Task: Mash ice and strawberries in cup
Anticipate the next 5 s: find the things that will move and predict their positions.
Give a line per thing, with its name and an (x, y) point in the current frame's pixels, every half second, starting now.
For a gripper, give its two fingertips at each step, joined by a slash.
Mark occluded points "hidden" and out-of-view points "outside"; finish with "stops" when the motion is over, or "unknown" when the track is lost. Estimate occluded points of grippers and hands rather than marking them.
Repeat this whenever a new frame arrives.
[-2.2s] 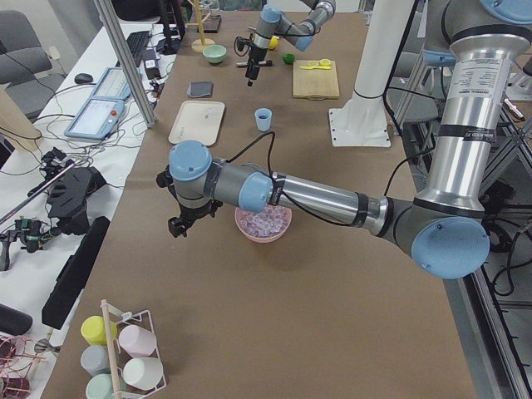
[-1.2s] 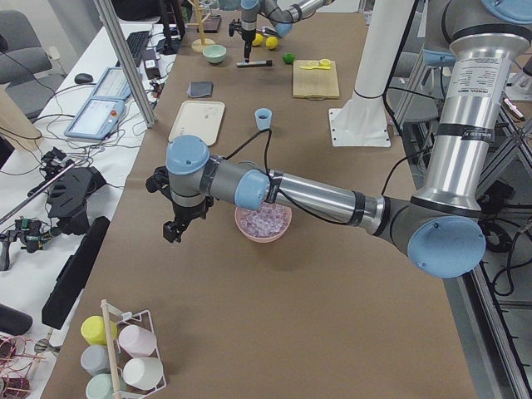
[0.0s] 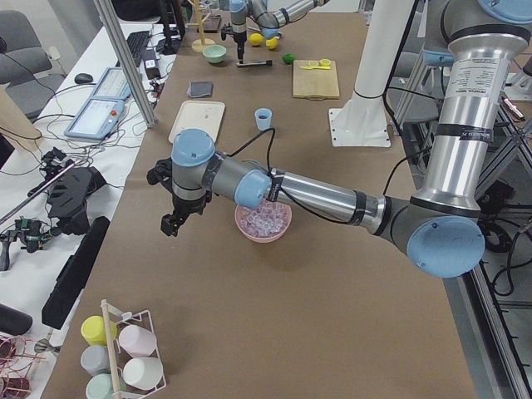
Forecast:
steel muddler with black tip: (254, 63) (254, 63) (254, 63) (254, 63) (251, 61) (248, 57) (238, 42) (232, 41) (228, 46) (234, 55) (240, 63)
robot's left gripper: (174, 235)/(197, 215) (173, 233)/(197, 215) (172, 231)/(196, 213) (171, 229)/(195, 211) (171, 228)/(195, 210) (169, 225)/(194, 208) (172, 231)/(196, 213) (176, 253)/(196, 230) (178, 266)/(196, 241) (181, 271)/(198, 246) (183, 275)/(199, 249)
robot's right gripper: (240, 65)/(241, 56) (242, 70)/(243, 60) (244, 70)/(244, 63) (244, 69)/(244, 64) (242, 67)/(242, 64) (236, 59)/(236, 56) (227, 44)/(227, 41) (220, 37)/(219, 34) (218, 42)/(217, 40) (224, 49)/(223, 47) (232, 55)/(232, 53)

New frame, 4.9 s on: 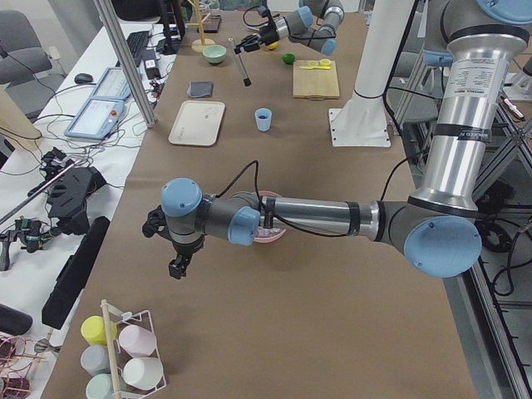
steel muddler with black tip: (239, 62) (246, 68) (252, 73) (256, 79) (260, 86) (261, 89) (261, 92) (260, 94) (259, 96) (258, 93) (256, 90)
robot's left gripper: (182, 274)/(199, 249) (183, 277)/(199, 251) (183, 278)/(199, 252) (183, 277)/(199, 252) (184, 279)/(200, 253) (186, 281)/(201, 254) stops
robot's right gripper: (232, 54)/(231, 52) (236, 57)/(236, 54) (246, 65)/(245, 62) (252, 74)/(252, 72) (255, 81)/(255, 78) (256, 83)/(255, 80) (255, 86)/(254, 83) (254, 88)/(253, 85) (253, 92)/(252, 88) (252, 94)/(252, 91) (249, 85)/(249, 82)

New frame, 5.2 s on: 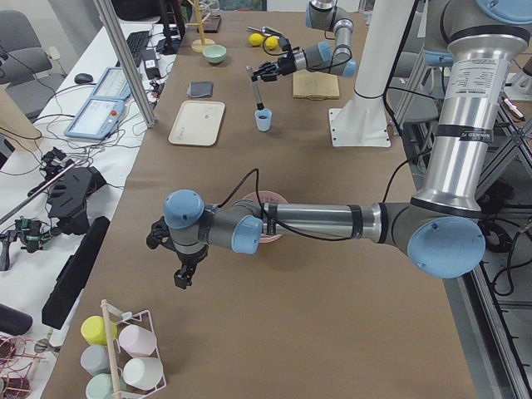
steel muddler with black tip: (255, 88) (256, 94) (258, 99) (256, 92) (255, 84) (250, 76) (237, 69) (230, 55) (234, 52) (241, 55) (249, 59)
robot's left gripper: (188, 284)/(203, 258) (188, 284)/(203, 257) (188, 283)/(203, 256) (187, 280)/(202, 254) (186, 279)/(202, 253) (185, 277)/(201, 251) (182, 272)/(199, 246) (180, 262)/(198, 237) (176, 251)/(195, 228) (171, 244)/(191, 221) (168, 241)/(188, 219)
robot's right gripper: (250, 82)/(248, 79) (250, 87)/(249, 84) (252, 93)/(251, 90) (253, 96)/(252, 93) (252, 85)/(251, 82) (243, 70)/(241, 68) (228, 63)/(227, 60) (219, 53)/(219, 51) (222, 49)/(222, 47) (231, 58)/(231, 55) (239, 63)/(240, 60)

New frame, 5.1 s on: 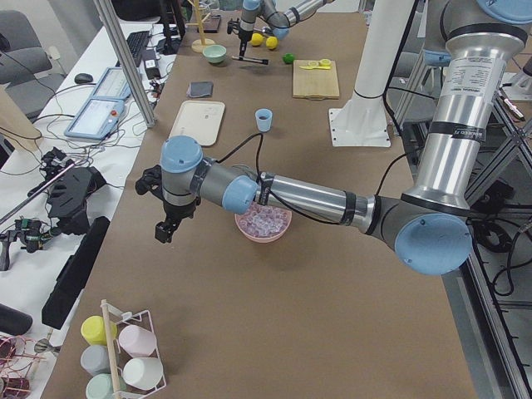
robot's left gripper: (167, 241)/(188, 219) (167, 241)/(187, 220) (167, 241)/(187, 220) (166, 242)/(186, 220) (166, 249)/(183, 224) (164, 254)/(176, 227) (155, 256)/(164, 228) (159, 281)/(166, 252) (164, 293)/(171, 263) (167, 287)/(173, 257) (168, 282)/(174, 252)
robot's right gripper: (240, 64)/(241, 61) (244, 67)/(245, 64) (245, 68)/(245, 61) (240, 51)/(242, 43) (238, 21)/(238, 12) (239, 7)/outside (238, 7)/outside (240, 10)/outside (241, 13)/(239, 3) (242, 15)/(240, 6) (242, 16)/(241, 8)

